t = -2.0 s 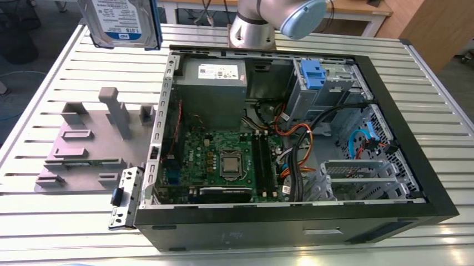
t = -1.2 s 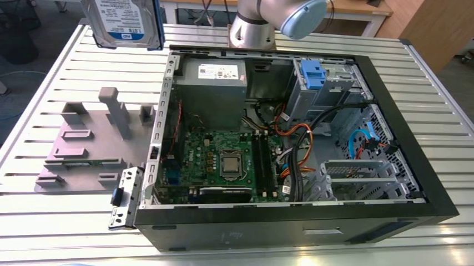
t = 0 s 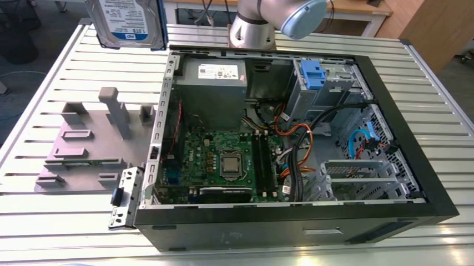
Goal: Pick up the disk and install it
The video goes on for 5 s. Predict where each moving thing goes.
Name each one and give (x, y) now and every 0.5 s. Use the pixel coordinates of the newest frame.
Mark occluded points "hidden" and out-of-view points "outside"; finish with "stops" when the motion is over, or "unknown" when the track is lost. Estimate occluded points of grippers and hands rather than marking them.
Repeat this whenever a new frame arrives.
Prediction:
hard disk in blue caddy: (127, 20) (129, 20) (130, 20) (132, 20) (133, 20) (135, 21) (136, 21) (138, 21) (139, 21) stops

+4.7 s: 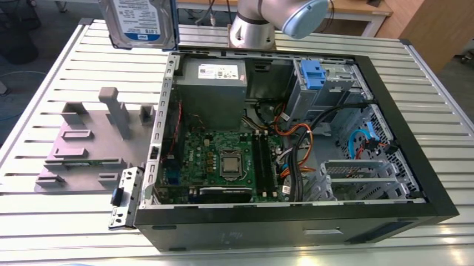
hard disk in blue caddy: (141, 21) (143, 21) (145, 21) (146, 21) (147, 21) (149, 21) (150, 21) (152, 21) (154, 21) stops

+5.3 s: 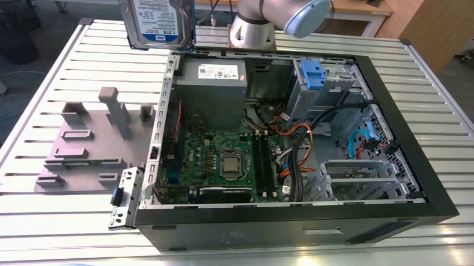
hard disk in blue caddy: (159, 21) (160, 21) (162, 21) (163, 21) (165, 21) (166, 21) (168, 21) (170, 21) (171, 21) stops

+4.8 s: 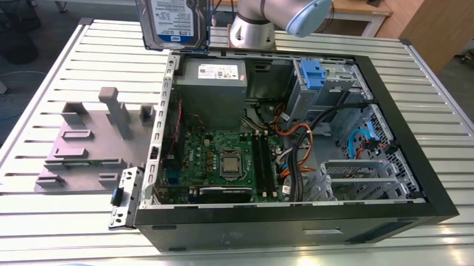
hard disk in blue caddy: (174, 21) (176, 21) (177, 21) (179, 22) (180, 22) (182, 22) (183, 22) (185, 22) (186, 22) stops

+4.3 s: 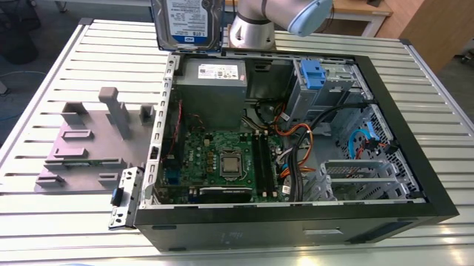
hard disk in blue caddy: (187, 22) (189, 22) (190, 22) (191, 22) (193, 22) (194, 22) (196, 22) (197, 22) (199, 23) stops

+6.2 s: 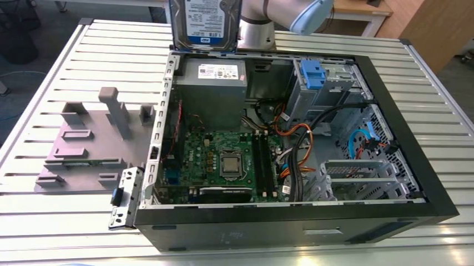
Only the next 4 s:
hard disk in blue caddy: (205, 23) (207, 23) (208, 23) (210, 23) (212, 23) (213, 23) (215, 23) stops

